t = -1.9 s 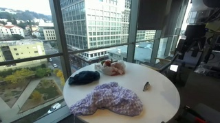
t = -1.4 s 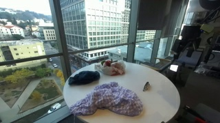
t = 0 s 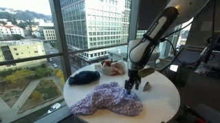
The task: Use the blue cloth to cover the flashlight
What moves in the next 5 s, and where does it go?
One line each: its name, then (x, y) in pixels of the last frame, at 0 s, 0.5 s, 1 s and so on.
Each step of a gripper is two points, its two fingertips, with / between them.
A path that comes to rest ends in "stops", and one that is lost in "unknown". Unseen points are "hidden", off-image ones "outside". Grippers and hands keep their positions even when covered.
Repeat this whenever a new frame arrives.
blue-purple checkered cloth: (109, 100) (109, 99) (110, 98) (114, 95) (132, 88) (145, 84) (147, 86) (149, 88) stops
gripper: (137, 89)/(129, 94) (133, 95)/(127, 101) (130, 94)/(127, 97) (135, 81)/(135, 81) (150, 69)/(149, 69) (165, 66)/(164, 66) (168, 69)/(163, 70) (160, 68)/(150, 67) (158, 74)/(147, 72) (158, 76)/(147, 74) (157, 82)/(146, 80)

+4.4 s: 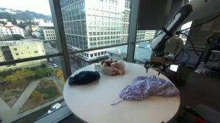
blue-purple checkered cloth: (149, 88) (149, 88) (149, 89) (149, 89) (148, 88) (147, 88) (146, 87) (146, 79) (146, 72) (145, 65) (144, 63)
gripper: (158, 75)/(147, 73) (157, 81)/(146, 79) (156, 86)/(145, 84) (154, 87)/(146, 86) (150, 87)/(147, 87) (149, 88)/(148, 87) (149, 79)/(148, 79) (150, 69)/(149, 69) (146, 56)/(145, 56) (142, 44)/(141, 44) (144, 43)/(144, 43)

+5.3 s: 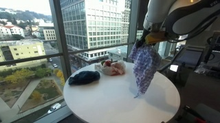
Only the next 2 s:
blue-purple checkered cloth: (145, 67) (143, 80) (144, 88) (143, 92) (143, 92)
gripper: (144, 49)/(144, 49) (142, 65)/(142, 65) (144, 77)/(143, 77) (144, 85)/(141, 85) (146, 82)/(138, 82)

